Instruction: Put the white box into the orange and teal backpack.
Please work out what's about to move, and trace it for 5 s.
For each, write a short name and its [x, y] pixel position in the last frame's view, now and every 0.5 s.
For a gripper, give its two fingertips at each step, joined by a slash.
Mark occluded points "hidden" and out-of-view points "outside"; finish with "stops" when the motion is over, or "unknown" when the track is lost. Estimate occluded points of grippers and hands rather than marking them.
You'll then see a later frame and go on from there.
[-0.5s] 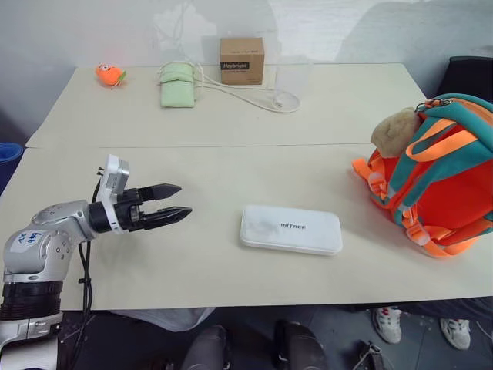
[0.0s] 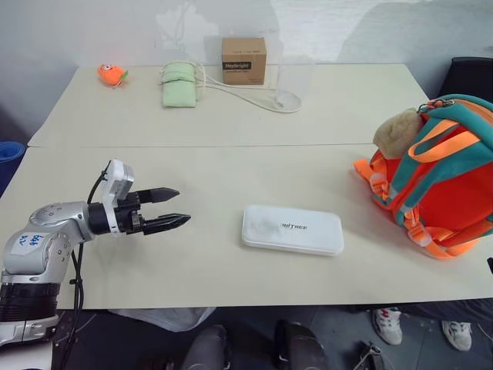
white flat box: [291, 229] [291, 229] [291, 229] [290, 228] [288, 227] [285, 225] [274, 218] [250, 195] [247, 184] [229, 141] [230, 107]
orange and teal backpack: [438, 174] [438, 174] [438, 174] [438, 174] [438, 174] [438, 174] [438, 174] [438, 174] [436, 169] [419, 167] [396, 177]
tan plush bear zipper charm: [396, 133] [396, 133] [396, 133] [396, 133] [396, 133] [396, 133] [396, 133] [396, 132] [392, 129] [361, 134] [327, 158]
left gripper: [180, 193]/[191, 217] [205, 207]/[212, 221] [230, 222]/[232, 225] [247, 231]/[249, 229] [260, 231]/[264, 227] [273, 230]/[279, 225] [256, 224]/[260, 220] [230, 203]/[233, 199] [229, 194]/[232, 189] [213, 158]/[216, 152] [214, 129]/[216, 123]
right gripper: [488, 258]/[491, 251] [432, 248]/[437, 242] [377, 237]/[380, 234] [346, 224]/[349, 223] [337, 222]/[339, 220] [327, 220]/[329, 217] [346, 227]/[357, 224] [404, 201]/[445, 198] [377, 173]/[410, 168] [353, 183]/[373, 179] [327, 216]/[336, 211]

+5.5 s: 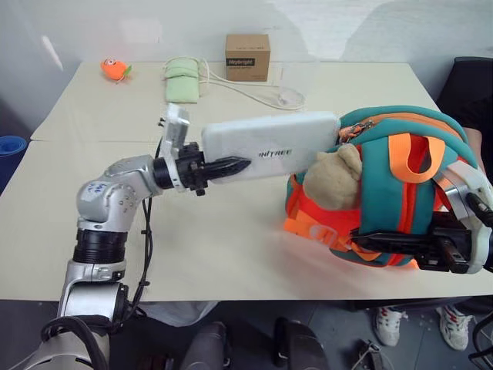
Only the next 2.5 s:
white flat box: [271, 146] [296, 160] hidden hidden hidden hidden
orange and teal backpack: [381, 185] [382, 180] [364, 177] [371, 176] [370, 174] [357, 183]
tan plush bear zipper charm: [333, 179] [339, 196] [312, 180] [316, 170] [317, 162] [240, 158]
left gripper: [248, 166]/[252, 161] [275, 171]/[280, 172] [320, 167]/[321, 183] [301, 151]/[306, 186] [313, 156]/[317, 177] [233, 151]/[233, 162]
right gripper: [351, 240]/[357, 232] [354, 232]/[360, 227] [333, 227]/[339, 222] [334, 220]/[339, 215] [327, 220]/[332, 214] [351, 230]/[357, 225]

